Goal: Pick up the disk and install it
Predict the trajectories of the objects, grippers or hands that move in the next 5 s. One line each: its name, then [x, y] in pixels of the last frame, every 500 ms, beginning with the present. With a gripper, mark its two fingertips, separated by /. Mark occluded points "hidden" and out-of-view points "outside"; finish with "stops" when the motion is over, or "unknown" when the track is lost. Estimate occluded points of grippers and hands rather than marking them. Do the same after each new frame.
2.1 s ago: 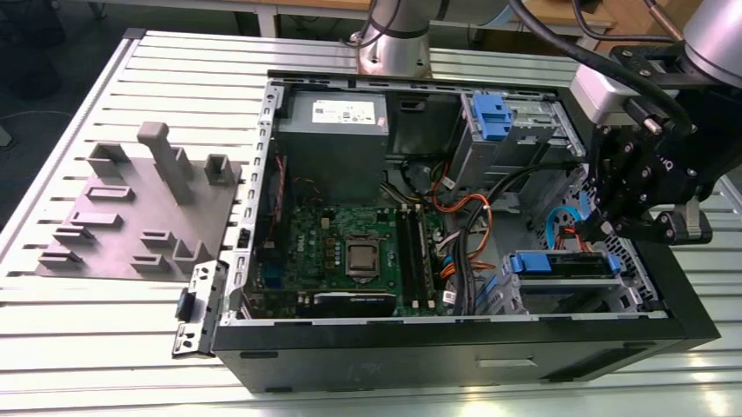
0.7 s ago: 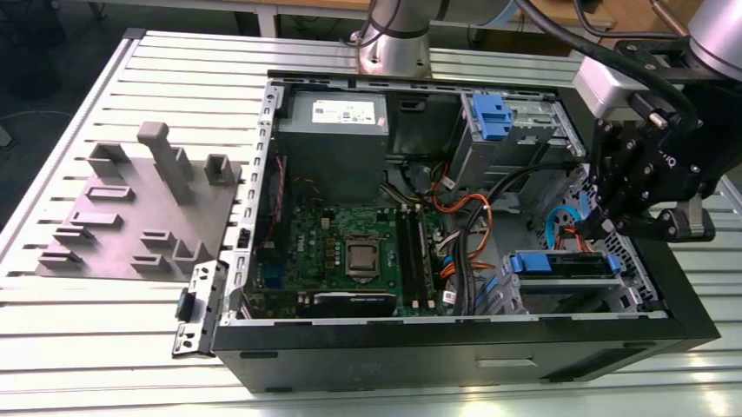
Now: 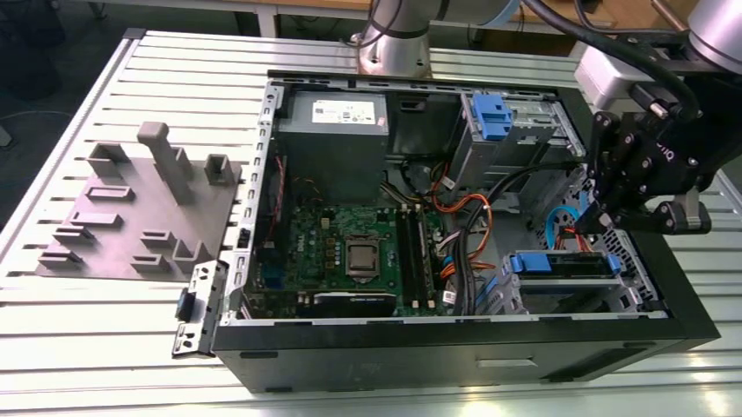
gripper: [591, 227]/[591, 227] [589, 226]/[589, 226] [586, 224]/[586, 224] [585, 223]/[585, 224] [585, 223]/[585, 224] [584, 222]/[585, 223] [582, 220]/[585, 226] [581, 218]/[586, 228] stops

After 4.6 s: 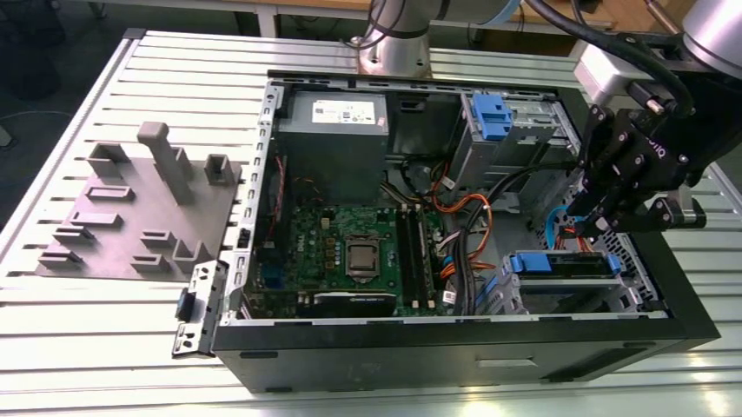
gripper: [579, 214]/[588, 233] [579, 214]/[588, 233] [578, 214]/[587, 233] [575, 214]/[584, 232] [572, 211]/[580, 230] [573, 214]/[581, 233] [573, 217]/[581, 236] [573, 218]/[581, 236] [576, 225]/[578, 230] stops

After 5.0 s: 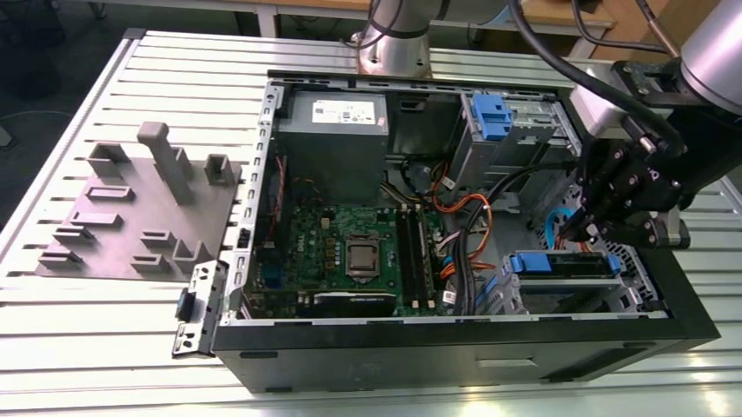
gripper: [577, 230]/[579, 235] [575, 233]/[577, 238] [575, 234]/[577, 239] [573, 235]/[575, 240] [571, 235]/[573, 240] [570, 237]/[572, 242] [569, 240]/[571, 245] [568, 241]/[569, 246] [567, 243]/[569, 249] [568, 247]/[570, 253] [569, 249]/[571, 255]

